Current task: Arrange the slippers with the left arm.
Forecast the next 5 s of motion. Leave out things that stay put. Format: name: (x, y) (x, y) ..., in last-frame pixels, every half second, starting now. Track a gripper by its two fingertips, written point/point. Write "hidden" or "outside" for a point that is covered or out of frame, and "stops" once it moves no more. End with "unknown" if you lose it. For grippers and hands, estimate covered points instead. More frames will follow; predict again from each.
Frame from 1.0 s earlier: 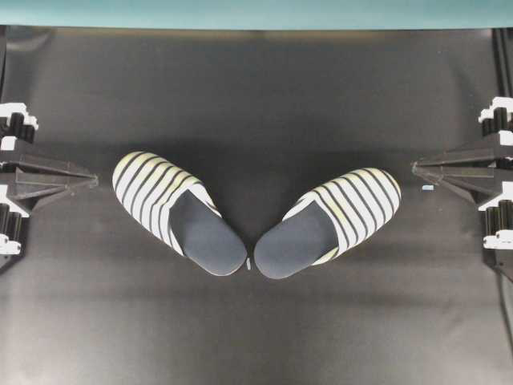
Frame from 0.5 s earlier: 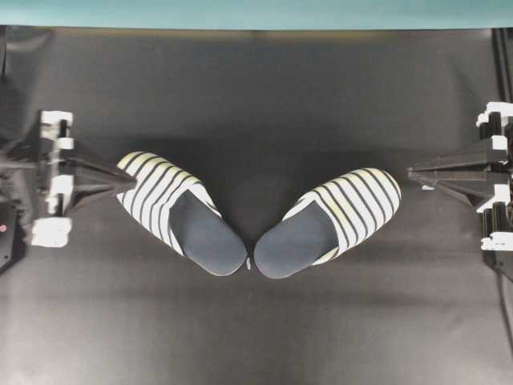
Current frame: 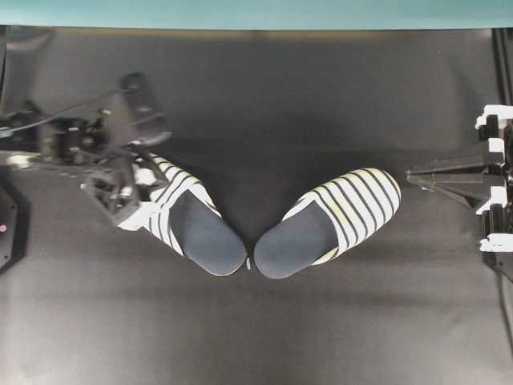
striped slipper: (177, 213) (177, 213) (180, 210) (188, 205) (210, 197) (213, 204) (215, 206) stops
robot's left gripper: (165, 170)/(168, 178) (160, 166)/(187, 203) (163, 169)/(188, 200) (183, 172)/(185, 177) (218, 154)/(219, 160) (220, 168)/(221, 173) (225, 177)/(225, 183) (229, 170)/(230, 175) (229, 173)/(229, 179) (231, 161)/(231, 195) (266, 159)/(250, 212)
robot's right gripper: (414, 181)/(413, 173) (416, 184)/(415, 176) (416, 185)/(415, 178) (416, 186)/(415, 179) (417, 189)/(416, 181) (421, 189)/(420, 181) stops

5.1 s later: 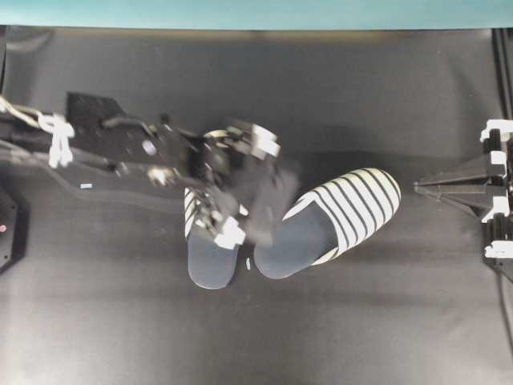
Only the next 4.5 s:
striped slipper: (329, 222) (329, 222) (329, 222) (326, 221) (312, 197) (290, 180) (284, 182) (284, 189) (284, 195) (284, 195)
robot's left gripper: (282, 164)/(263, 217) (354, 185)/(321, 225) (356, 188)/(336, 214) (353, 201)/(351, 206) (308, 152)/(308, 157) (290, 148)/(291, 153) (286, 150)/(288, 155) (285, 146)/(292, 171) (284, 139)/(294, 186) (302, 148)/(306, 202)

